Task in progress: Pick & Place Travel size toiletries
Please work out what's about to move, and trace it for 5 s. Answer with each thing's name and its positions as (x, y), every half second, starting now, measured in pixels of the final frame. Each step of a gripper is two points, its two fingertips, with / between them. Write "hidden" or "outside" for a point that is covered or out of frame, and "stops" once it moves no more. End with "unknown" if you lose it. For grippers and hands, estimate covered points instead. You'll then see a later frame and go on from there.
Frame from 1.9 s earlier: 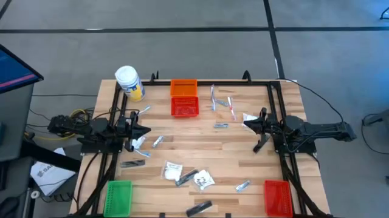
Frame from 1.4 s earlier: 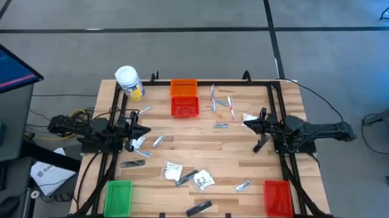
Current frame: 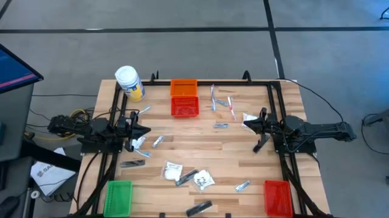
robot's left gripper: (151, 130)/(151, 130) (151, 130)/(151, 130) (151, 130)/(151, 130) (151, 130)/(151, 130) (151, 130)/(151, 130) (151, 130)/(151, 130) (151, 130)/(151, 130) (127, 112)/(127, 112) (109, 105)/(109, 105) (115, 107)/(115, 107) (118, 108)/(118, 108)
robot's right gripper: (244, 122)/(244, 122) (244, 122)/(244, 122) (244, 122)/(244, 122) (244, 122)/(244, 122) (244, 122)/(244, 122) (244, 122)/(244, 122) (244, 122)/(244, 122) (244, 122)/(244, 122) (244, 122)/(244, 122) (247, 118)/(247, 118) (274, 98)/(274, 98)

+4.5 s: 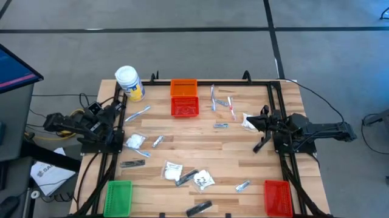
robot's left gripper: (115, 107)/(115, 107) (118, 108)/(118, 108) (130, 122)/(130, 122) (139, 126)/(139, 126) stops
robot's right gripper: (247, 118)/(247, 118) (274, 98)/(274, 98) (262, 96)/(262, 96) (239, 101)/(239, 101) (239, 109)/(239, 109) (250, 134)/(250, 134) (250, 142)/(252, 138) (251, 137)/(253, 131) (247, 133)/(250, 128) (249, 129)/(252, 123) (251, 125)/(252, 123)

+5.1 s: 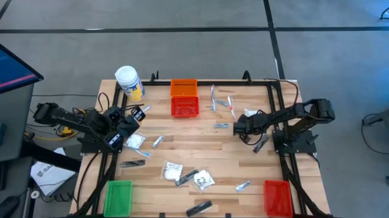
white plastic pouch: (250, 117) hidden (244, 150) hidden (274, 199) (275, 201) (275, 202) (276, 199) (277, 192) (277, 187) (276, 186)
robot's right gripper: (252, 124)/(252, 124) (245, 131)/(245, 131) (247, 151)/(247, 151) (273, 183)/(273, 183) (283, 205)/(283, 205) (284, 204)/(284, 204) (286, 200)/(286, 200) (285, 192)/(285, 192) (283, 185)/(283, 185) (279, 182)/(279, 182) (278, 181)/(278, 181)

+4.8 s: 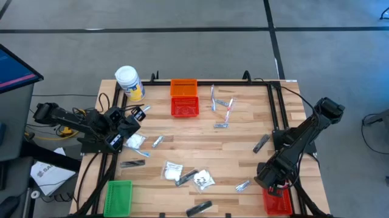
robot's right gripper: (280, 182)/(280, 182) (277, 182)/(277, 179) (277, 181)/(281, 172) (275, 186)/(277, 175) (270, 181)/(272, 170) (262, 176)/(265, 165) (251, 171)/(253, 162) (232, 164)/(235, 156) (216, 154)/(218, 147) (204, 144)/(203, 136) (200, 135)/(194, 125)

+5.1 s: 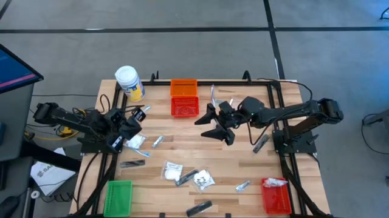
robot's left gripper: (142, 129)/(142, 129) (151, 124)/(151, 124) (157, 123)/(157, 123) (165, 124)/(165, 124) (166, 119)/(166, 119) (167, 120)/(167, 120) (167, 121)/(167, 121) (167, 118)/(167, 124) stops
robot's right gripper: (201, 134)/(195, 123) (202, 136)/(196, 124) (201, 137)/(195, 125) (196, 129)/(193, 118) (195, 123)/(195, 112) (198, 109)/(202, 100) (208, 97)/(215, 92) (213, 98)/(221, 95) (217, 105)/(226, 101) (221, 104)/(229, 101) (218, 106)/(227, 103)

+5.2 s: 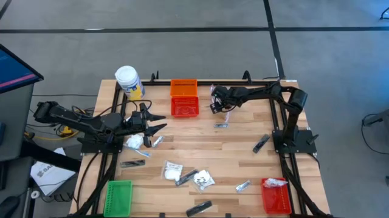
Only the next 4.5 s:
wrapped blue toothbrush: (213, 98) (213, 98) (214, 100) (215, 101) (214, 102) (204, 101) (196, 101) (194, 107) stops
robot's right gripper: (218, 108)/(226, 104) (218, 111)/(224, 108) (220, 111)/(222, 110) (219, 110)/(220, 110) (218, 106)/(219, 105) (207, 99)/(208, 97) (194, 100)/(195, 99) (191, 108)/(192, 107) stops

